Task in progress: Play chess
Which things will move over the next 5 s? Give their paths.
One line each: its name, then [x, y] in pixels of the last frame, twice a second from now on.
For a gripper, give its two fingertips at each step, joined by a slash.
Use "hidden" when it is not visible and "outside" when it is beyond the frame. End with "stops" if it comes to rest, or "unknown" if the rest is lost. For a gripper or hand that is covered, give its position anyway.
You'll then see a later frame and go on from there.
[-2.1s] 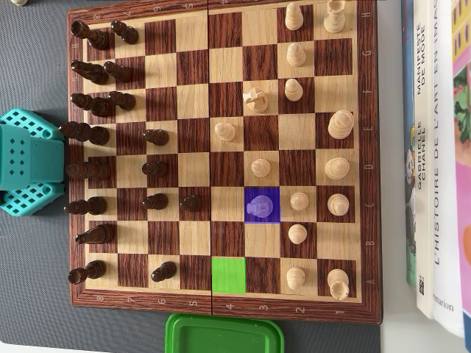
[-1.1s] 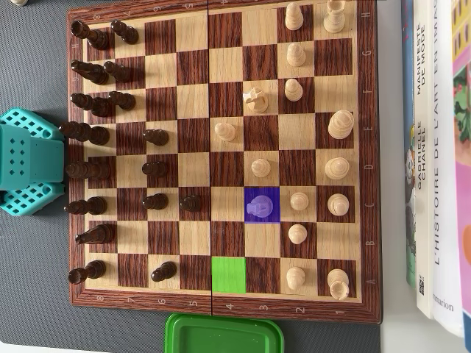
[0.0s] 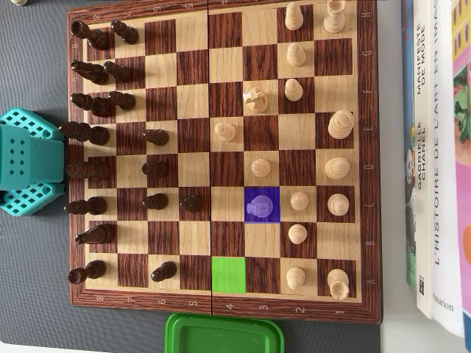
gripper: outside outside outside outside outside outside [13, 122]/[7, 151] [109, 141]/[108, 162] [151, 162]/[153, 179] [197, 190]/[198, 207] [226, 194]/[226, 210]

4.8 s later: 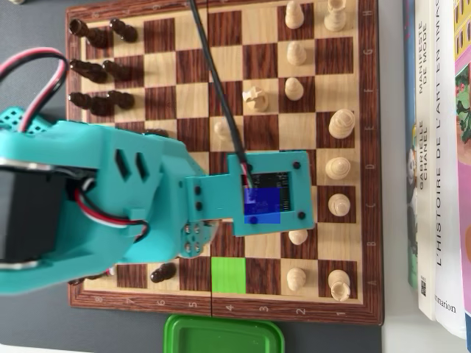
gripper: [212, 192]/[212, 208] [243, 197]/[244, 213] [256, 199]/[257, 215] [255, 198]/[256, 213] [257, 196]/[259, 211] [261, 196]/[262, 211] [260, 198]/[260, 201] [262, 199]/[262, 202] [232, 224]/[232, 227] [214, 273]/[214, 276] [221, 278]/[221, 281]

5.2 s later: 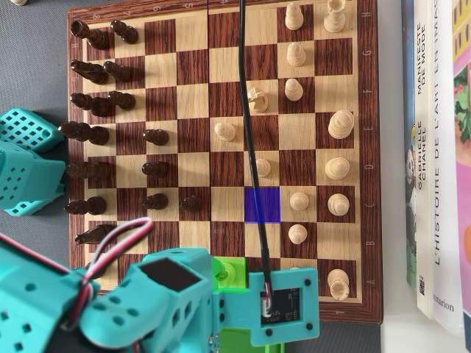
gripper: [221, 274]/[221, 277] [225, 277]/[225, 280] [222, 274]/[223, 289] [221, 285]/[221, 301] [188, 259]/[188, 277] [151, 213]/[150, 232] [170, 174]/[168, 194] [157, 134]/[155, 160] outside outside outside

